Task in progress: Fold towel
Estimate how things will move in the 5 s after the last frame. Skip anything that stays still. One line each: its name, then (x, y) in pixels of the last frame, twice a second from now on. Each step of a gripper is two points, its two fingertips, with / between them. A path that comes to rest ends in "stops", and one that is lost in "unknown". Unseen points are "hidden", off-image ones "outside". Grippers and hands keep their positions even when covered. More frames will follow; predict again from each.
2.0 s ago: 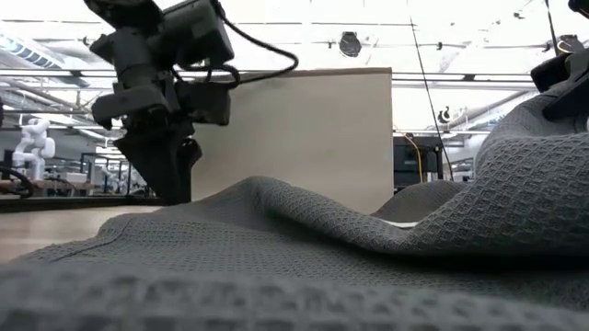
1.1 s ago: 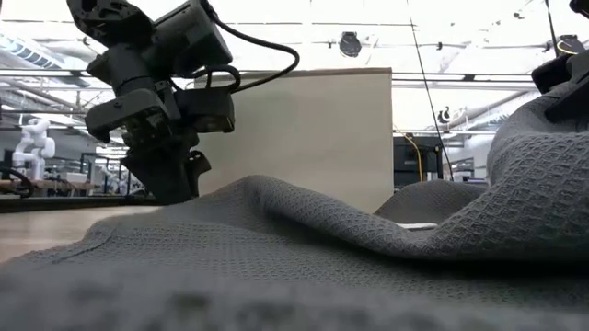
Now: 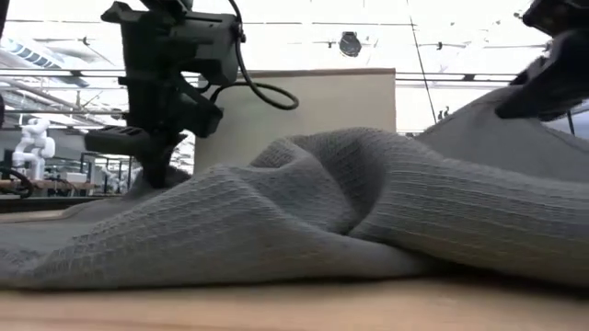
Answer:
gray waffle-weave towel: (345, 210) (347, 208) (331, 213) (321, 220) (320, 221) (317, 223) (312, 228) (332, 216) (391, 159) (391, 96) (389, 95)
beige storage box: (295, 145) (298, 145) (302, 146) (304, 146) (306, 146) (307, 146) (308, 146) (313, 146) (332, 146) (341, 145) (341, 145)
robot's left gripper: (155, 184)/(155, 184) (170, 178)/(169, 178) (178, 179)/(178, 179) (177, 180)/(177, 180) (178, 182)/(178, 182) (176, 184)/(176, 184) (174, 184)/(174, 184) (178, 180)/(178, 180) (230, 113)/(230, 114) outside outside
robot's right gripper: (504, 114)/(504, 114) (467, 120)/(467, 120) (466, 177)/(466, 177) (462, 219)/(463, 218) (453, 226)/(459, 222) (453, 237)/(455, 236) (475, 223)/(475, 223) (486, 124)/(486, 124) outside outside outside

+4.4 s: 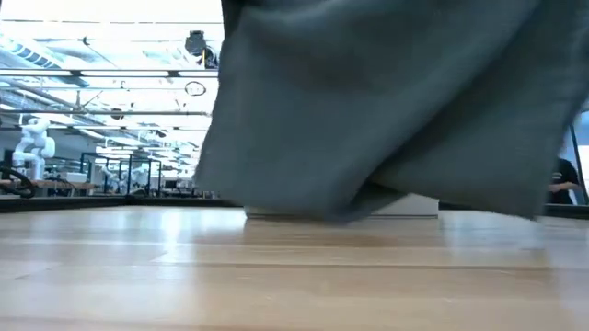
gray waffle-weave towel: (391, 97) (390, 95) (388, 93) (387, 92) (367, 124) (307, 179) (266, 219) (251, 220) (248, 224) (290, 250) (287, 254)
robot's left gripper: (238, 2)/(238, 2) outside outside outside outside (135, 106)/(135, 106) (111, 160)/(87, 163) (55, 150)/(8, 150) (42, 147)/outside outside outside
robot's right gripper: outside outside outside outside outside outside outside outside outside (577, 171)/(544, 182) (569, 190)/(540, 198)

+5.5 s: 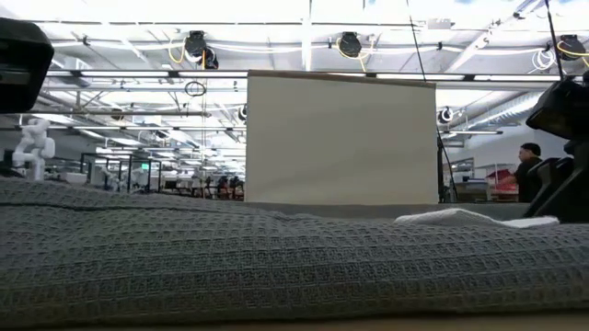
gray waffle-weave towel: (287, 257) (288, 259) (276, 246) (276, 246) (276, 246) (278, 246) (280, 245) (292, 256) (299, 263) stops
robot's left gripper: outside outside outside outside (326, 157)/(328, 159) (384, 194)/(390, 200) (382, 214)/(387, 225) (367, 221)/(375, 233) (350, 224)/(362, 235) stops
robot's right gripper: (538, 228)/(524, 230) (533, 229)/(520, 230) (530, 228)/(518, 229) (530, 228)/(518, 229) (530, 224)/(516, 225) (521, 148)/(496, 156) (500, 229)/(470, 219) outside outside outside outside

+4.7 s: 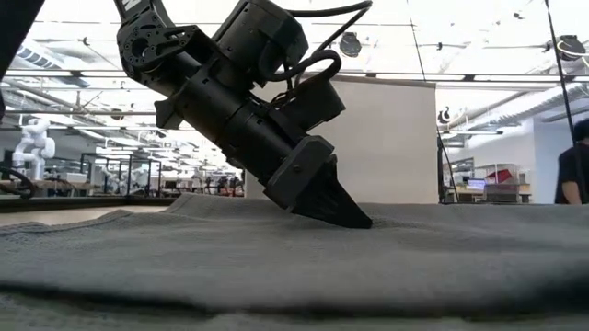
robot's left gripper: (348, 226)/(359, 238) (348, 227)/(359, 239) (347, 228)/(358, 240) (328, 243)/(334, 260) (337, 229)/(345, 244) (359, 187)/(364, 200) (401, 119)/(412, 110) (424, 184)/(443, 190) (439, 250)/(459, 271) (407, 286)/(414, 321) (483, 130)/(503, 125)

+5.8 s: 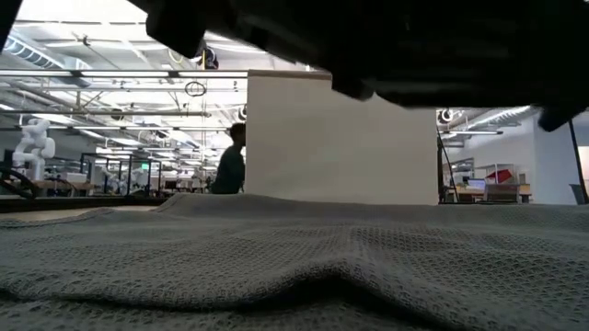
gray waffle-weave towel: (295, 264) (295, 264) (295, 264) (295, 264) (295, 264) (295, 264) (299, 262) (308, 257) (320, 253) stops
robot's left gripper: outside outside outside (554, 157)/outside outside (560, 180)/outside (505, 224)/(541, 258) (474, 243)/(499, 277) (481, 240)/(505, 275) outside outside
robot's right gripper: outside/(556, 128) (491, 153)/(454, 148) (465, 108)/(439, 114) (561, 168)/(534, 173) (573, 202)/(553, 203) (573, 228)/(558, 228) outside (529, 83)/(529, 83) (433, 92)/(433, 92) (427, 130)/(427, 131) (427, 130)/(427, 130)

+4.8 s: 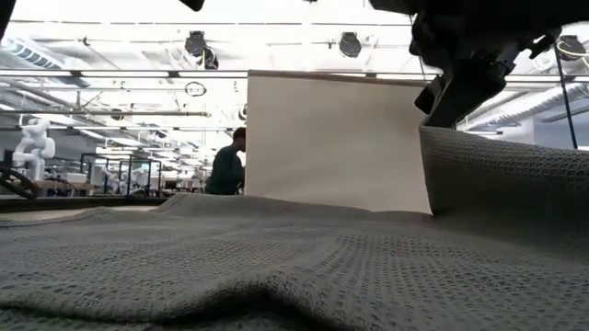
gray waffle-weave towel: (322, 254) (322, 254) (322, 254) (322, 252) (314, 253) (307, 255) stops
robot's left gripper: outside outside outside outside outside (525, 317)/outside (509, 225)/outside outside outside outside outside
robot's right gripper: (427, 130)/(427, 131) (426, 130)/(426, 130) (426, 130)/(426, 130) (414, 119)/(414, 119) (423, 129)/(423, 129) (440, 128)/(440, 128) (459, 131)/(459, 131) (459, 133)/(459, 133) (458, 132)/(458, 132) (452, 126)/(452, 126) (449, 123)/(449, 123)

